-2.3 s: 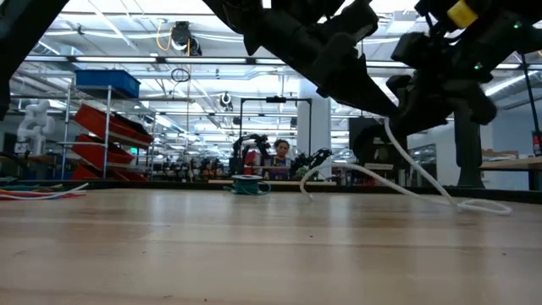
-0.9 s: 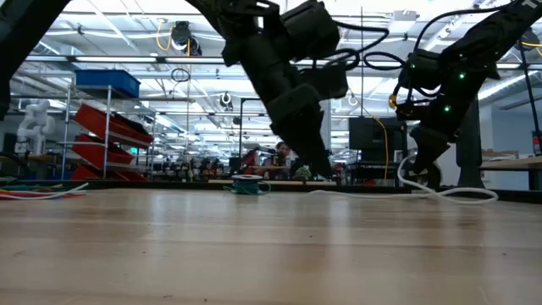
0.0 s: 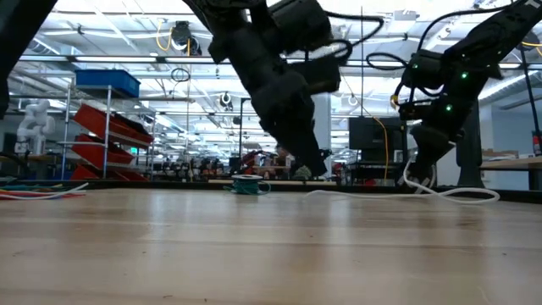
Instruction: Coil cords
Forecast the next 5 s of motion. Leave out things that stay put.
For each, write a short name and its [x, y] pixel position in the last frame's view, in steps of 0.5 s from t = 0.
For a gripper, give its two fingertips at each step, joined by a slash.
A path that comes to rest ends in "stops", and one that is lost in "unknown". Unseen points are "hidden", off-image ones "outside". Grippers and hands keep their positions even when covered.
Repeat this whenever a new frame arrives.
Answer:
white cord: [425, 191] [420, 191] [415, 192] stops
spool of green wire: [246, 185] [246, 185] [246, 185] [246, 185] [246, 185] [246, 185] [246, 185] [246, 185] [249, 185] [254, 185] [258, 185]
robot's left gripper: [321, 173]/[320, 171] [321, 144]/[321, 142] [305, 142]/[307, 147] [274, 106]/[279, 107] [250, 149]/[250, 150] [247, 163]/[247, 164] [256, 170]/[255, 172] [250, 173]/[249, 176] [245, 177]/[246, 178] [263, 174]/[262, 173] [266, 140]/[265, 139]
robot's right gripper: [418, 172]/[422, 170] [410, 141]/[416, 140] [401, 114]/[405, 118] [397, 86]/[393, 96] [397, 82]/[386, 94] [377, 98]/[367, 109] [364, 109]/[355, 119] [364, 111]/[355, 120] [364, 111]/[355, 120] [364, 110]/[354, 120] [338, 107]/[334, 111]

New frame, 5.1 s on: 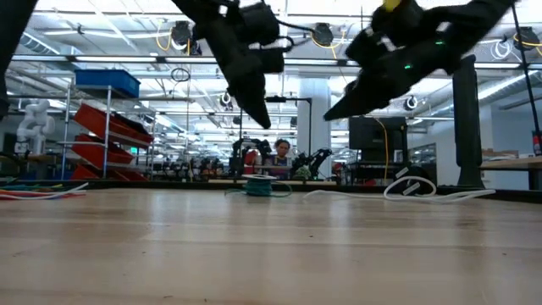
spool of green wire: [259, 186] [259, 186] [259, 186] [268, 186] [274, 185] [278, 186] [279, 187] [280, 181] [289, 143] [304, 87] [319, 30]
green wire: [258, 189] [258, 189] [258, 189] [267, 190] [272, 189] [276, 189] [277, 190] [277, 184] [286, 146] [302, 91] [318, 36]
robot's left gripper: [268, 127]/[268, 126] [251, 125]/[251, 122] [235, 135]/[237, 135] [234, 133]/[235, 132] [234, 133]/[235, 132] [234, 133]/[235, 133] [234, 132]/[235, 132] [234, 132]/[235, 132] [235, 130]/[236, 131] [272, 83]/[276, 82] [285, 48]/[290, 46]
robot's right gripper: [329, 116]/[325, 119] [290, 148]/[287, 148] [257, 158]/[255, 159] [269, 181]/[267, 182] [282, 180]/[282, 180] [282, 179]/[279, 181] [283, 183]/[280, 185] [283, 182]/[281, 183] [286, 139]/[284, 140] [304, 65]/[302, 69] [327, 17]/[324, 23]

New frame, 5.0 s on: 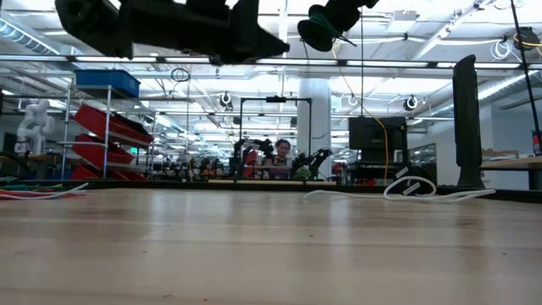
spool of green wire: [319, 30] [321, 26] [322, 23] [324, 26] [332, 36] [330, 11] [335, 22] [331, 15] [337, 1] stops
green wire: [318, 36] [318, 36] [316, 39] [309, 52] [300, 51] [285, 69] [286, 66] [277, 81] [290, 114] [319, 132] [308, 135]
robot's left gripper: [285, 48]/[290, 46] [290, 58]/[295, 55] [306, 64]/[311, 59] [312, 60]/[313, 60] [301, 15]/[302, 15] [300, 72]/[300, 72] [290, 15]/[290, 15] [279, 80]/[279, 80] [269, 97]/[278, 95] [292, 36]/[302, 17] [320, 41]/[330, 25]
robot's right gripper: [327, 17]/[324, 23] [332, 10]/[327, 16] [333, 7]/[328, 13] [334, 9]/[329, 15] [334, 34]/[331, 38] outside [353, 27]/[350, 31] outside outside outside outside

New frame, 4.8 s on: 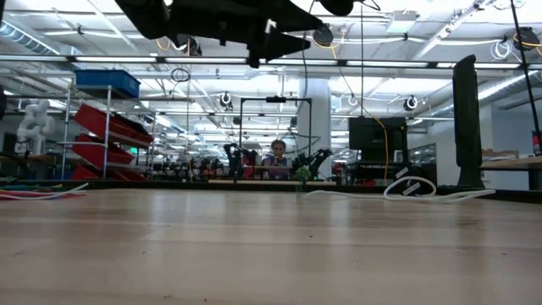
spool of green wire: [338, 2] [340, 2] [345, 0] [336, 8] [327, 16] [370, 4] [370, 47] [370, 0] [403, 4] [376, 1] [379, 1]
green wire: [305, 133] [313, 138] [308, 144] [308, 147] [308, 150] [299, 156] [288, 136] [284, 174] [303, 188] [298, 189] [295, 190]
robot's left gripper: [313, 42]/[323, 24] [318, 33]/[325, 22] [318, 21]/[319, 20] outside outside [314, 63]/[314, 63] [290, 14]/[290, 14] [293, 97]/[293, 98] [290, 103]/[299, 103] [354, 44]/[363, 24] [366, 44]/[379, 23]
robot's right gripper: outside outside outside outside outside/[332, 4] outside [374, 43]/[371, 45] outside outside outside outside

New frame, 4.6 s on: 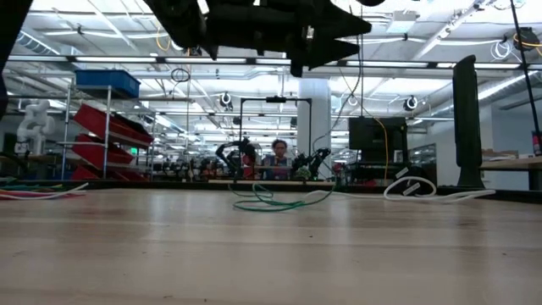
spool of green wire: [370, 0] [382, 1] [393, 2] [396, 24] hidden [394, 6] [385, 10] [375, 4] [370, 0] [373, 3] [366, 12]
robot's left gripper: [362, 44]/[372, 24] [366, 41]/[379, 22] [366, 38]/[366, 38] outside [344, 66]/[344, 66] [324, 84]/[334, 82] [300, 98]/[313, 100] [342, 43]/[350, 25] [369, 46]/[377, 33] [350, 35]/[351, 34] outside
robot's right gripper: outside outside outside [395, 14]/[389, 19] outside outside outside outside outside outside [393, 4]/[384, 10]

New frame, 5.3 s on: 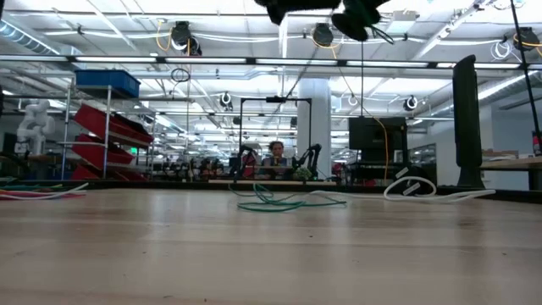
spool of green wire: [355, 19] [346, 0] hidden hidden hidden hidden [384, 29] [397, 26] [418, 20] [387, 21] [367, 14]
robot's left gripper: [340, 4]/[340, 4] [332, 95]/[338, 95] [350, 69]/[356, 55] [372, 20]/outside [395, 22]/outside [391, 32]/[394, 24] outside [342, 68]/[343, 68] [321, 48]/[321, 48] [315, 72]/[315, 72] [333, 99]/[336, 97]
robot's right gripper: [367, 10]/[361, 13] outside outside outside outside outside [426, 8]/[417, 14] outside [438, 3]/[427, 10] [387, 19]/[382, 20] [374, 9]/[369, 10]

